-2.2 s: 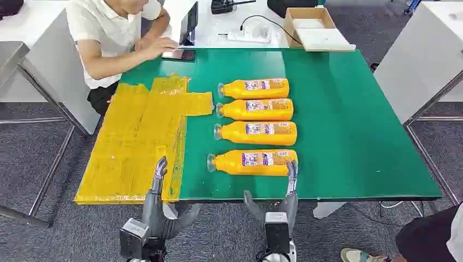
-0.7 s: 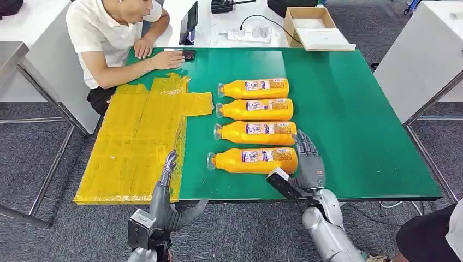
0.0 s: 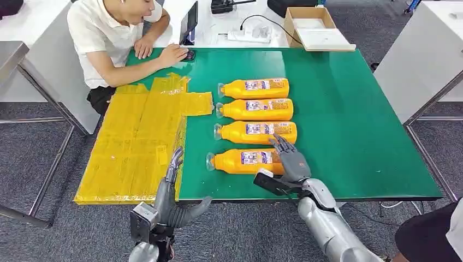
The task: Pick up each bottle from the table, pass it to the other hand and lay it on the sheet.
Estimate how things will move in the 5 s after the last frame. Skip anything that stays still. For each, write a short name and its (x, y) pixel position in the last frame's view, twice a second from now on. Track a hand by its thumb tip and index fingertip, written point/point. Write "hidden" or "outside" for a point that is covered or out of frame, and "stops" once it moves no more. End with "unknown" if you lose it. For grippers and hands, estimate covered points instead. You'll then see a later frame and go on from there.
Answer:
orange detergent bottle: (254, 161) (254, 159) (253, 158) (247, 161) (240, 164) (234, 167) (212, 177) (191, 187) (177, 193) (167, 188) (154, 172)
left robot hand: (210, 198)/(181, 148) (211, 197)/(182, 147) (211, 196)/(183, 145) (203, 197)/(172, 150) (194, 198)/(161, 154) (185, 199)/(150, 158) (189, 202)/(162, 162) (192, 204)/(174, 166) (194, 204)/(179, 169) (185, 196)/(166, 169) (168, 182)/(150, 156)
right robot hand: (263, 172)/(270, 140) (267, 170)/(272, 141) (270, 167)/(275, 143) (261, 178)/(270, 150) (252, 188)/(264, 158) (244, 198)/(259, 166) (226, 207)/(235, 173) (208, 216)/(211, 181) (196, 223)/(194, 184) (201, 233)/(201, 183) (215, 235)/(220, 181)
human hand on the left: (179, 48)/(188, 51) (182, 52)/(191, 55) (184, 56)/(193, 59) (182, 55)/(191, 59) (180, 54)/(188, 59) (179, 54)/(185, 59) (178, 52)/(186, 56) stops

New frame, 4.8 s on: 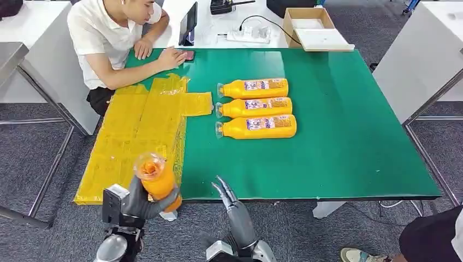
orange detergent bottle: (158, 182) (147, 156) (146, 156) (139, 154) (139, 154) (144, 154) (147, 154) (148, 154) (151, 123) (155, 97) (158, 87)
orange detergent bottle: (258, 127) (258, 127) (258, 127) (256, 127) (257, 127) (258, 127) (261, 135) (265, 155) (268, 159) (269, 156) (267, 155)
round white and black device: hidden hidden (415, 158) (420, 145) hidden hidden hidden hidden hidden hidden hidden
left robot hand: (178, 189)/(153, 168) (154, 172)/(145, 138) (158, 170)/(159, 136) (157, 165)/(156, 135) (162, 163)/(154, 128) (173, 160)/(155, 116) (172, 164)/(143, 114) (153, 178)/(110, 130) (152, 184)/(105, 133) (159, 184)/(112, 130) (161, 183)/(117, 127)
right robot hand: (208, 241)/(213, 183) (225, 227)/(230, 177) (223, 227)/(227, 176) (217, 223)/(217, 174) (217, 223)/(216, 177) (217, 223)/(216, 179) (229, 214)/(232, 171) (261, 191)/(273, 151) (279, 175)/(294, 138) (283, 169)/(295, 136) (283, 167)/(292, 139)
human hand on the left: (177, 51)/(187, 54) (179, 51)/(187, 54) (179, 53)/(185, 58) (177, 55)/(183, 60) (183, 63)/(189, 69) (208, 97)/(214, 106) (217, 121)/(223, 134) (206, 130)/(209, 148) (185, 112)/(187, 124) (175, 99)/(178, 104) (176, 99)/(181, 104)
second person's hand: outside outside (427, 147)/(397, 156) (432, 134)/(398, 145) outside outside outside outside (462, 69)/(453, 67) outside outside

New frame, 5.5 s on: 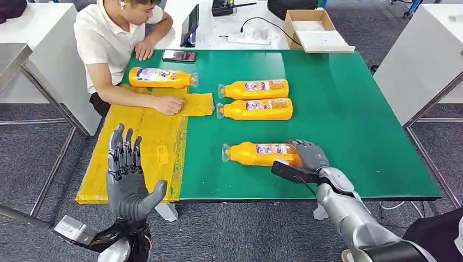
orange detergent bottle: (265, 154) (246, 153) (218, 159) (181, 178) (168, 183) (164, 182) (156, 174) (142, 157) (134, 149) (135, 149) (139, 151)
round white and black device: hidden hidden hidden hidden hidden hidden hidden (450, 153) (442, 160) hidden hidden
left robot hand: (164, 182)/(121, 124) (173, 185)/(142, 141) (184, 193)/(163, 151) (193, 199)/(176, 150) (187, 192)/(174, 149) (184, 188)/(171, 156) (175, 181)/(164, 154) (157, 168)/(151, 139) (148, 161)/(144, 131) (154, 162)/(150, 130) (167, 166)/(163, 130)
right robot hand: (283, 165)/(289, 142) (263, 173)/(273, 144) (237, 184)/(247, 149) (206, 200)/(210, 163) (195, 207)/(193, 169) (195, 213)/(188, 169) (210, 214)/(205, 164) (248, 206)/(258, 153) (256, 202)/(268, 150) (249, 202)/(259, 153) (247, 203)/(258, 156)
human hand on the left: (178, 99)/(184, 103) (178, 98)/(184, 102) (178, 98)/(184, 101) (178, 98)/(184, 101) (178, 98)/(184, 101) (178, 97)/(184, 101) (178, 97)/(184, 101) (177, 97)/(183, 101) (177, 97)/(183, 101) (190, 99)/(195, 105) (211, 102)/(215, 110)
human hand on the right: (135, 49)/(137, 59) (156, 44)/(165, 48) (166, 41)/(177, 42) (166, 45)/(176, 51) (166, 45)/(178, 52) (163, 44)/(172, 52) (159, 42)/(166, 51) (153, 39)/(160, 45) (131, 46)/(134, 53) (121, 51)/(122, 60) (126, 51)/(128, 59)
second person's hand: outside outside outside outside outside outside outside (460, 148)/(433, 157) (454, 149)/(424, 163) outside outside

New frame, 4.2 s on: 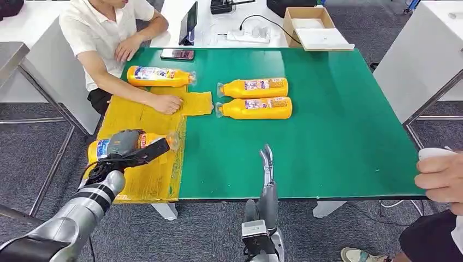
orange detergent bottle: (132, 148) (137, 150) (141, 152) (141, 153) (141, 153) (141, 153) (143, 134) (148, 102) stops
orange detergent bottle: (256, 109) (256, 109) (257, 110) (256, 109) (255, 144) (254, 164) (255, 162) (254, 160) (252, 156) (251, 152) (247, 145)
round white and black device: (437, 164) hidden hidden hidden hidden hidden (460, 94) (456, 106) (452, 109) (446, 106) hidden
left robot hand: (147, 159)/(143, 130) (160, 164)/(155, 130) (172, 168)/(168, 130) (182, 155)/(156, 109) (168, 163)/(131, 112) (162, 167)/(118, 113) (170, 165)/(128, 111) (178, 162)/(139, 109) (185, 162)/(152, 107) (190, 162)/(163, 107) (183, 166)/(146, 119)
right robot hand: (250, 201)/(260, 151) (248, 202)/(259, 154) (247, 204)/(257, 157) (247, 206)/(257, 161) (254, 197)/(269, 154) (264, 187)/(280, 147) (272, 179)/(285, 141) (270, 174)/(281, 139) (269, 168)/(278, 139) (268, 164)/(276, 141) (264, 167)/(276, 140)
human hand on the left: (176, 97)/(182, 101) (198, 100)/(203, 107) (220, 103)/(223, 113) (226, 103)/(230, 114) (224, 134)/(226, 145) (200, 149)/(202, 161) (168, 125)/(172, 139) (171, 96)/(176, 108) (167, 86)/(174, 94) (166, 65)/(176, 70) (174, 50)/(183, 55)
human hand on the right: (117, 51)/(118, 60) (123, 51)/(124, 59) (129, 51)/(130, 59) (130, 50)/(131, 57) (131, 49)/(133, 57) (131, 49)/(133, 56) (128, 30)/(125, 36) (126, 2)/(116, 5) (127, 2)/(116, 5) (128, 5)/(117, 8) (132, 4)/(120, 8)
second person's hand: (449, 149)/(417, 166) outside outside outside outside outside (462, 100)/(445, 91) (460, 114)/(439, 106) (453, 119)/(436, 109) (446, 115)/(429, 106) outside

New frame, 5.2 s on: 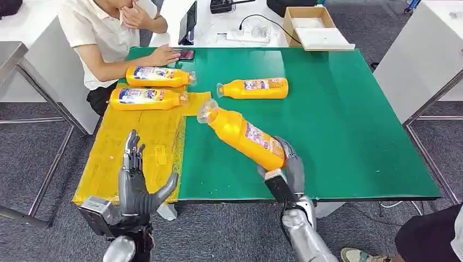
orange detergent bottle: (244, 137) (210, 153) (154, 187) (148, 183) (143, 164) (152, 159) (149, 153) stops
orange detergent bottle: (253, 88) (253, 88) (253, 88) (253, 88) (253, 88) (253, 89) (253, 89) (254, 93) (257, 97) (254, 147) (248, 160)
left robot hand: (176, 173)/(135, 130) (188, 197)/(162, 153) (187, 197)/(168, 141) (181, 192)/(156, 161) (172, 172)/(137, 154) (164, 172)/(156, 142) (156, 165)/(158, 137) (160, 169)/(160, 130) (169, 165)/(156, 119) (150, 143)/(87, 93) (150, 157)/(83, 105)
right robot hand: (259, 168)/(276, 138) (234, 182)/(249, 145) (192, 209)/(197, 167) (179, 212)/(185, 171) (184, 229)/(191, 178) (212, 209)/(218, 170) (215, 203)/(220, 166) (218, 202)/(224, 166) (219, 205)/(225, 169) (217, 209)/(224, 170) (229, 201)/(242, 160)
human hand on the left: (172, 49)/(181, 54) (168, 45)/(176, 50) (198, 54)/(205, 62) (221, 72)/(232, 77) (226, 77)/(233, 83) (226, 77)/(233, 85) (226, 77)/(233, 85) (228, 81)/(234, 90) (231, 90)/(238, 98) (224, 132)/(229, 143) (211, 145)/(215, 158)
human hand on the right: (135, 3)/(122, 8) (135, 2)/(122, 8) (132, 0)/(121, 2) (135, 2)/(124, 5) (137, 6)/(128, 9) (137, 6)/(127, 11) (137, 7)/(127, 12) (141, 9)/(130, 13) (143, 10)/(132, 14) (148, 25)/(137, 29) (148, 28)/(137, 32)

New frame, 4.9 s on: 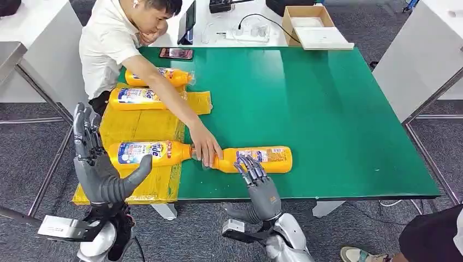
orange detergent bottle: (151, 154) (149, 152) (147, 140) (144, 118) stops
orange detergent bottle: (248, 160) (249, 158) (250, 156) (250, 156) (246, 156) (247, 153) (235, 153) (219, 151) (202, 154) (178, 169) (154, 184)
round white and black device: hidden hidden (451, 86) (444, 105) (429, 118) (429, 113) hidden hidden hidden hidden hidden
left robot hand: (149, 156)/(80, 104) (156, 163)/(92, 109) (165, 166)/(107, 109) (176, 165)/(124, 103) (182, 162)/(135, 99) (188, 161)/(144, 97) (183, 163)/(137, 107) (183, 178)/(146, 126) (186, 192)/(160, 143) (185, 193)/(159, 152) (183, 195)/(158, 161)
right robot hand: (223, 206)/(235, 164) (254, 184)/(268, 145) (271, 170)/(285, 133) (264, 168)/(275, 133) (257, 167)/(266, 134) (262, 163)/(270, 138) (253, 170)/(260, 146) (234, 177)/(247, 148) (214, 184)/(231, 148) (197, 198)/(207, 156) (180, 213)/(183, 164)
human hand on the left: (218, 146)/(221, 159) (185, 142)/(189, 156) (165, 129)/(167, 145) (162, 96)/(161, 113) (159, 55)/(166, 62) (169, 52)/(178, 57) (171, 52)/(180, 58) stops
human hand on the right: (150, 30)/(139, 34) (140, 17)/(129, 22) (132, 7)/(122, 13) (128, 3)/(117, 9) (126, 3)/(115, 9) (128, 8)/(117, 13) (134, 19)/(133, 26) (143, 29)/(147, 37) (148, 33)/(152, 39) stops
second person's hand: outside outside (451, 96)/(430, 85) (446, 116)/(423, 106) (431, 130)/(414, 118) (430, 123)/(414, 115) outside outside outside outside outside

